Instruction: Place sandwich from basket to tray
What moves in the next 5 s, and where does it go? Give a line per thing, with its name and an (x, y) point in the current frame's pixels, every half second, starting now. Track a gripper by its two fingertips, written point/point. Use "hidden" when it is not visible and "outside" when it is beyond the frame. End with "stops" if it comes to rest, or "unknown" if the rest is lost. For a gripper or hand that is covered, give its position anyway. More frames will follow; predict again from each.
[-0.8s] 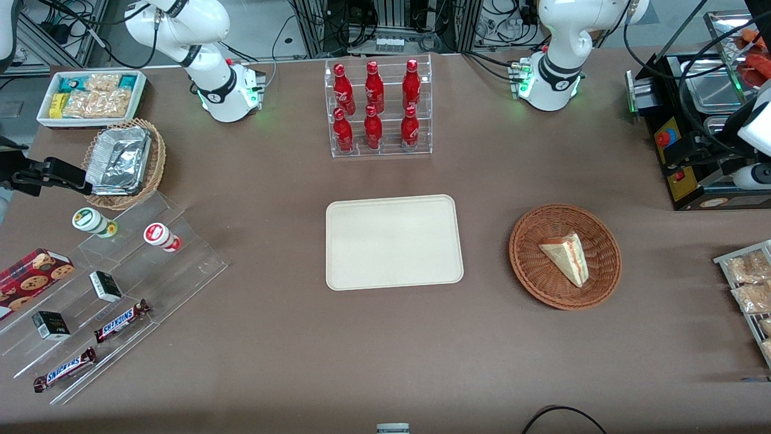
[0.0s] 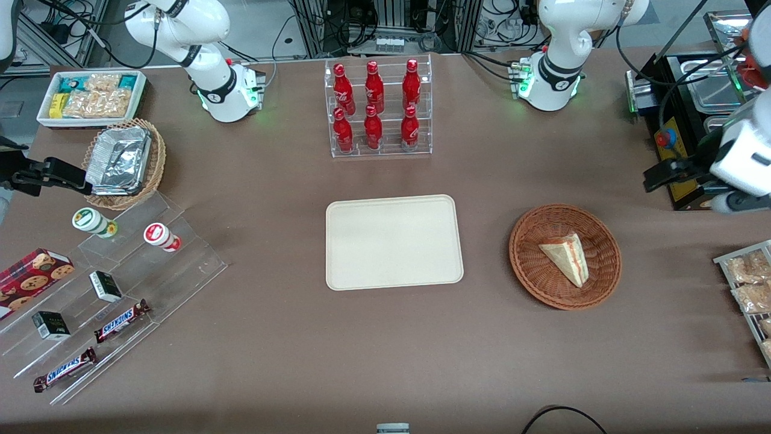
triangular sandwich: (567, 258) (567, 258) (567, 258) (567, 258) (567, 258) (570, 258) (576, 258) (582, 258) (585, 253) (510, 245) (435, 242)
gripper: (648, 187)/(696, 179) (601, 228)/(636, 210) (581, 235)/(610, 217) (571, 244)/(599, 226) (563, 249)/(590, 232) (557, 251)/(583, 235) (555, 250)/(579, 236) (564, 248)/(572, 243) (591, 235)/(597, 232) (502, 219)/(509, 217) (428, 219)/(435, 219)

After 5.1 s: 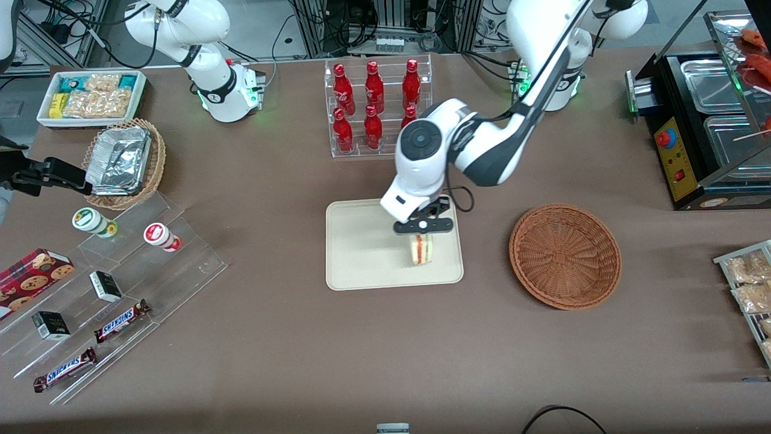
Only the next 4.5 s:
triangular sandwich: (420, 241) (395, 244) stops
gripper: (419, 219)/(425, 219) (393, 229)/(399, 228) (389, 228)/(400, 228) (378, 232)/(411, 229) (449, 224)/(489, 211) (530, 213)/(575, 199) (616, 187)/(666, 181) (632, 171)/(683, 168) (645, 167)/(697, 168) (657, 165)/(709, 166)

